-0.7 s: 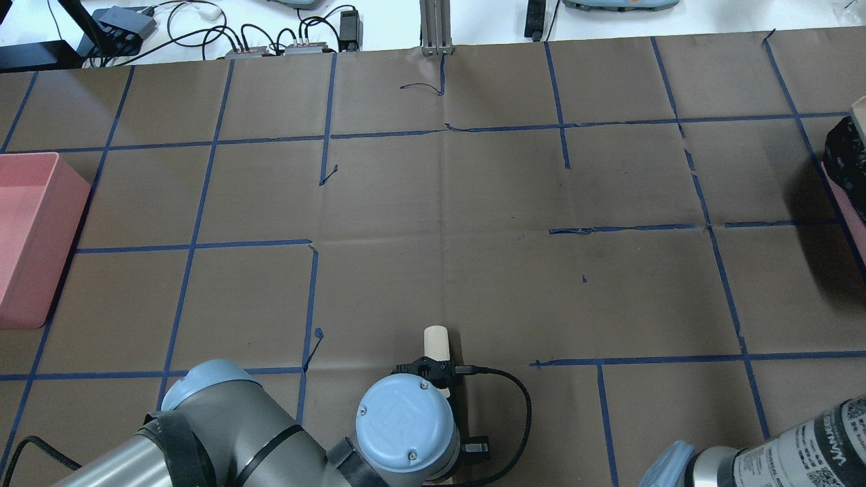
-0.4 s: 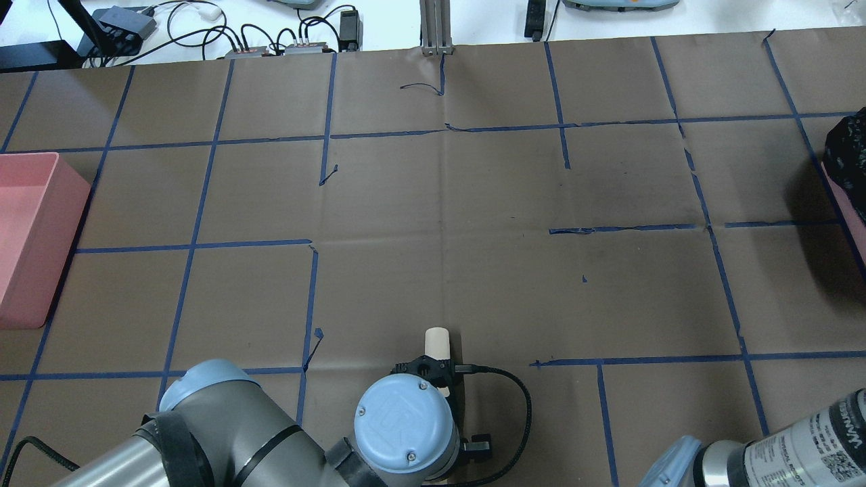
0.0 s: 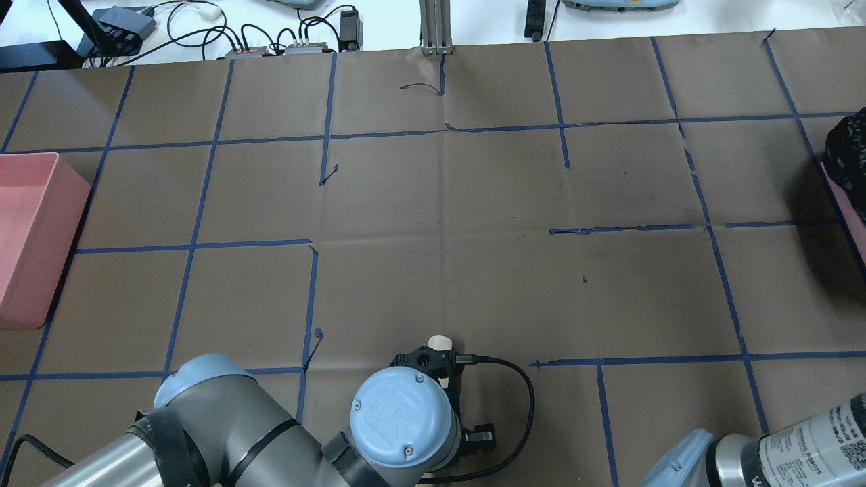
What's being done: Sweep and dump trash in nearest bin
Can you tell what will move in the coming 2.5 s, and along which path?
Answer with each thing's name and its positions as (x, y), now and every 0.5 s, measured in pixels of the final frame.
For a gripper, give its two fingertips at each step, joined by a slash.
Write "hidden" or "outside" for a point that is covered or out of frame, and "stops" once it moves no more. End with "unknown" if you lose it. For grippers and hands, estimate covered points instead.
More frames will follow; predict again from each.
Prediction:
robot's left gripper: (423, 447)/(468, 444) (422, 362)/(481, 363) (378, 273)/(443, 275) (335, 209)/(402, 207) (279, 180)/(347, 178) (251, 168)/(320, 168)

